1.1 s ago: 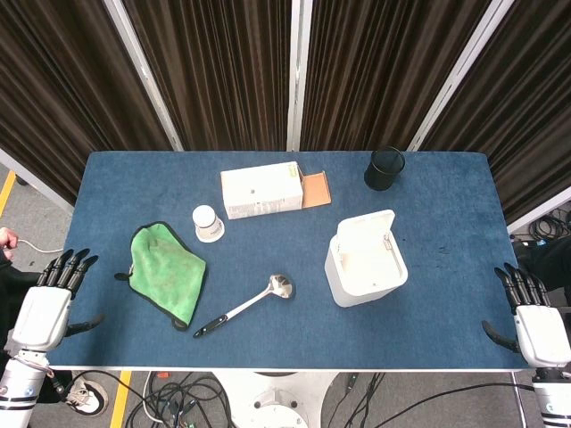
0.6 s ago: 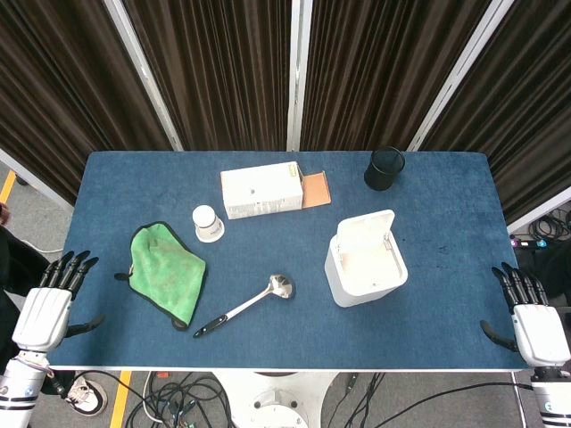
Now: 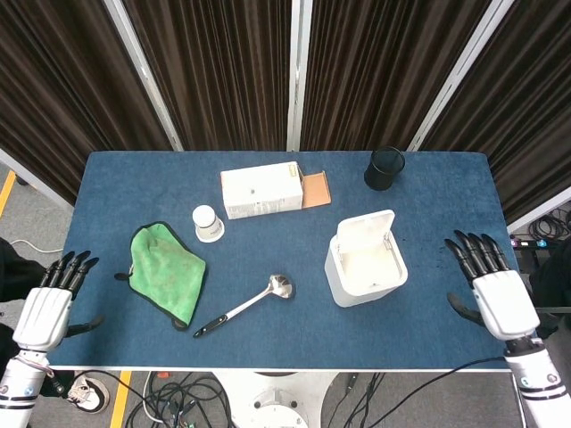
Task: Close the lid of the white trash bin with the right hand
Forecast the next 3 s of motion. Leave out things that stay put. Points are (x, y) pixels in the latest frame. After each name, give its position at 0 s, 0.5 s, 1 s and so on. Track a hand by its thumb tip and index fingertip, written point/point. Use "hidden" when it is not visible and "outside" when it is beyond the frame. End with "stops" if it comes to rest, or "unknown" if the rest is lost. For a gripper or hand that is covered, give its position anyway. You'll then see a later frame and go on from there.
white trash bin lid: (365, 231) (365, 231) (365, 233) (367, 238) (368, 256) stops
right hand: (449, 295)/(446, 240) (397, 261)/(364, 213) (367, 248)/(336, 205) (373, 260)/(343, 218) (387, 292)/(353, 251) (398, 305)/(366, 265) (411, 299)/(380, 255)

